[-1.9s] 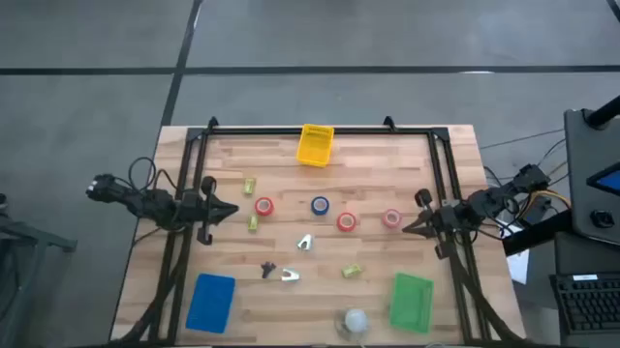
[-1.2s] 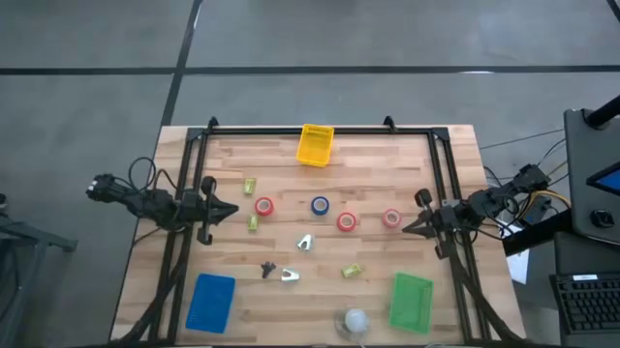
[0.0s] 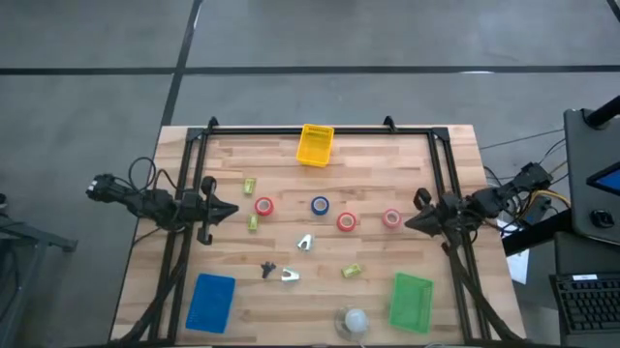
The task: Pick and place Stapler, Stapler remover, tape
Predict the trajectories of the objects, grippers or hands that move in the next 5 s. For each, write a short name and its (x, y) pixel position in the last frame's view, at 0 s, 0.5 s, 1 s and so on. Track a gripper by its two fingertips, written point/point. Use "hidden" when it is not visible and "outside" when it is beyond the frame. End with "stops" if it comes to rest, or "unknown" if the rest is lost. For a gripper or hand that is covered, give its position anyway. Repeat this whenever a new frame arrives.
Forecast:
pink tape roll: (391, 218) (391, 218) (391, 218) hidden hidden (391, 218) hidden (387, 247) (401, 287) hidden hidden
robot's right gripper: (404, 224)/(404, 224) (385, 229)/(387, 219) (392, 209)/(403, 203) (390, 215)/(403, 212) (391, 219)/(401, 216) (395, 216)/(397, 215) (389, 219)/(391, 218) (390, 240)/(392, 239) (404, 280)/(405, 279) (414, 293)/(416, 291) (414, 293)/(416, 291)

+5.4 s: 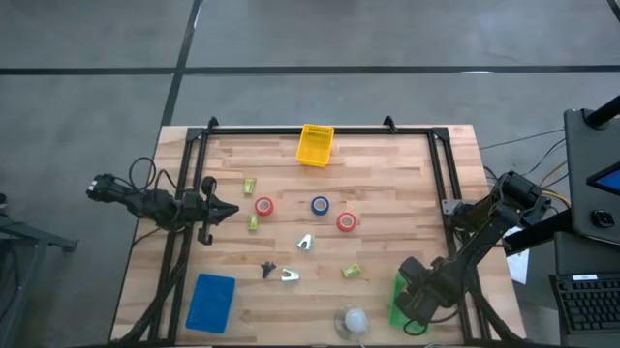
red tape roll: (347, 221) (347, 221) (347, 221) (347, 221) (347, 221) hidden hidden hidden hidden (389, 298) hidden
robot's right gripper: (415, 291)/(418, 288) (410, 289)/(417, 282) (380, 251)/(387, 244) (360, 211)/(369, 204) (348, 211)/(359, 202) (346, 217)/(355, 209) (345, 220)/(353, 213) (350, 220)/(353, 217) (365, 230)/(367, 229) (380, 273)/(381, 271) (412, 309)/(414, 308)

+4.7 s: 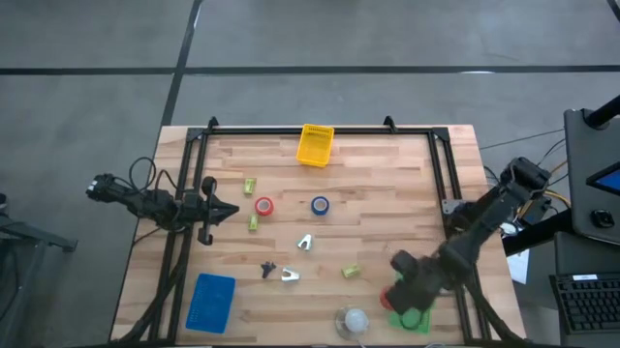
pink tape roll: hidden (412, 293) (412, 293) hidden (394, 267) stops
red tape roll: (389, 298) hidden hidden (410, 316) (400, 299) (393, 288) stops
green plastic basket: (411, 303) (411, 303) (411, 303) (411, 303) (400, 287) (392, 276) stops
robot's right gripper: (396, 293)/(398, 292) (414, 310)/(416, 309) (413, 311)/(417, 309) (407, 305)/(415, 300) (377, 267)/(384, 260) (363, 256)/(368, 249) (346, 216)/(351, 211) (330, 198)/(336, 194) (323, 201)/(330, 194) (326, 203)/(329, 200) (340, 205)/(342, 203)

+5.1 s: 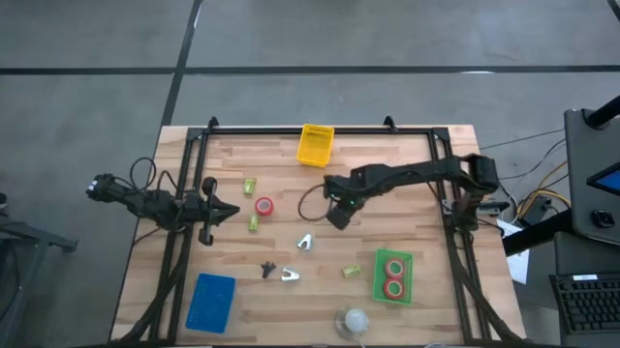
robot's right gripper: (344, 209)/(346, 207) (379, 234)/(381, 232) (396, 270)/(399, 268) (399, 285)/(402, 284) (400, 286)/(402, 284) (400, 285)/(408, 279) (392, 279)/(401, 270) (378, 260)/(385, 250) (358, 262)/(359, 251) (349, 271)/(348, 254) (350, 277)/(348, 261)

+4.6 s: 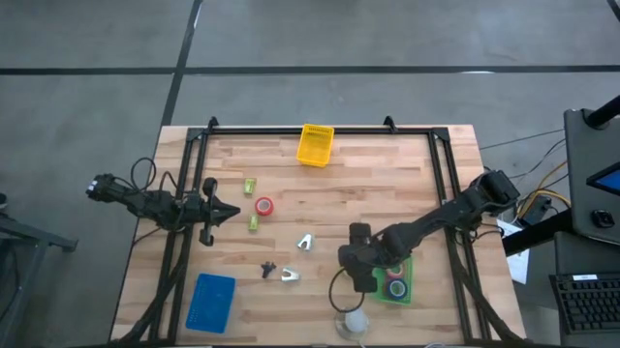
robot's right gripper: (349, 271)/(348, 253) (352, 279)/(350, 262) (353, 276)/(351, 264) (345, 262)/(345, 257) (329, 233)/(329, 227) (312, 172)/(313, 166) (310, 155)/(313, 151) (314, 155)/(319, 150) (313, 156)/(321, 149) (313, 160)/(322, 150) (335, 198)/(335, 198)

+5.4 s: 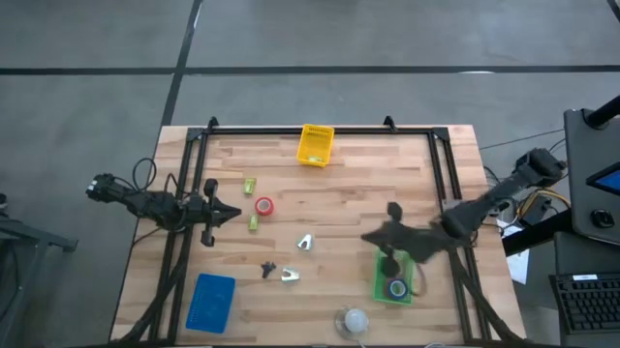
robot's left gripper: (241, 211)/(241, 213) (241, 211)/(241, 213) (241, 211)/(241, 213) (234, 201)/(234, 202) (240, 198)/(240, 199) (256, 197)/(257, 204) (278, 213)/(278, 221) (289, 227)/(293, 235) (294, 233)/(299, 242) stops
robot's right gripper: (360, 235)/(360, 235) (380, 241)/(380, 241) (392, 235)/(392, 235) (397, 229)/(397, 229) stops

